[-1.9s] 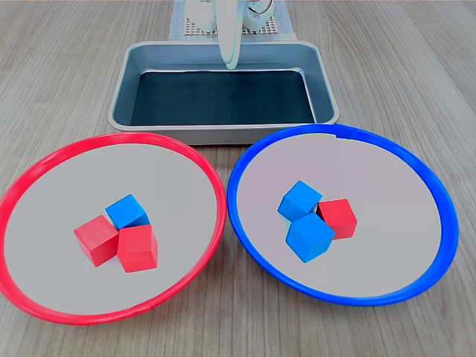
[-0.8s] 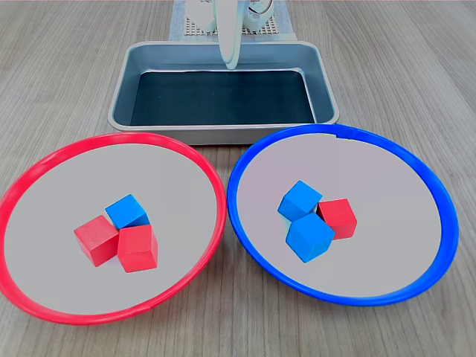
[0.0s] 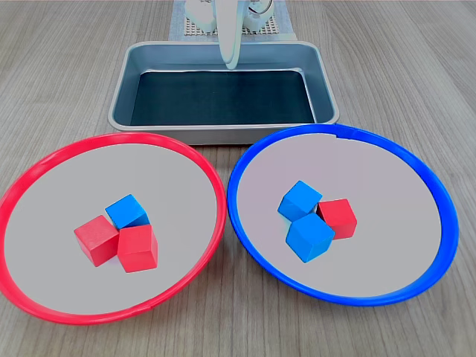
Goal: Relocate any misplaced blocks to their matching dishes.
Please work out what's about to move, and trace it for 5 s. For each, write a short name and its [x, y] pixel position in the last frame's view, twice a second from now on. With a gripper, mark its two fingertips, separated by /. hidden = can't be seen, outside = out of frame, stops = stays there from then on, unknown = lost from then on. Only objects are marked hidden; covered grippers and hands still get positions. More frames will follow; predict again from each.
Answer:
blue cube: [128, 213] [128, 213] [128, 213] [128, 213] [128, 213] [128, 213] [124, 211] [120, 209] [138, 181] [260, 151] [299, 167]
white robot gripper: [231, 68]/[228, 61] [235, 68]/[232, 61] outside outside [142, 100]/[158, 113] [122, 171]/[146, 190] [115, 182]/[137, 206] [109, 192]/[129, 222] [122, 171]/[144, 204] [238, 155]/[273, 177] [275, 178]/[314, 197]

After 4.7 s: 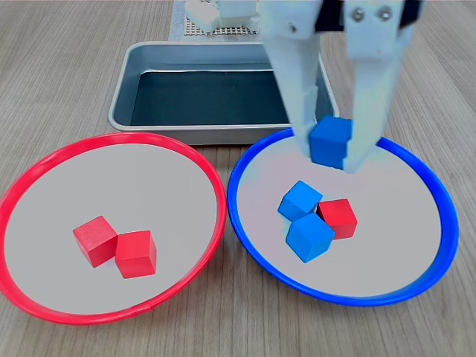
blue cube: [332, 143] [276, 184] [299, 187] [317, 190] [317, 190] [317, 190] [314, 194] [304, 205] stops
red cube: [336, 219] [336, 219] [341, 218] [345, 218] [345, 218] [345, 218] [344, 218] [341, 218] [343, 219] [343, 217] [311, 195]
blue cube: [300, 202] [300, 202] [305, 213] [309, 222] [309, 222] [309, 222] [305, 226] [292, 232] stops
blue cube: [310, 237] [310, 237] [326, 244] [339, 250] [339, 250] [339, 250] [339, 250] [331, 251] stops
white robot gripper: [309, 155]/[350, 170] [253, 193]/[289, 214] [272, 178]/[312, 196] [300, 155]/[342, 174] [334, 143]/[375, 169] [343, 176]/[386, 209] [335, 190]/[372, 229] [324, 198]/[358, 248] [326, 202]/[359, 249] [328, 201]/[360, 244] [297, 181]/[327, 220]

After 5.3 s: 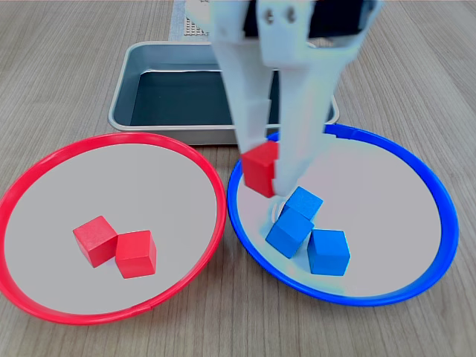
red cube: [266, 169] [136, 166] [128, 197] [134, 210] [138, 217] stops
white robot gripper: [252, 157]/[281, 194] [123, 151]/[152, 187] [113, 184]/[147, 218] [119, 196]/[154, 230] [97, 190]/[150, 228] [162, 81]/[181, 83] [216, 37]/[219, 39] [237, 25]/[237, 11] [238, 62]/[236, 55] [237, 65]/[234, 58] [236, 68]/[233, 61]

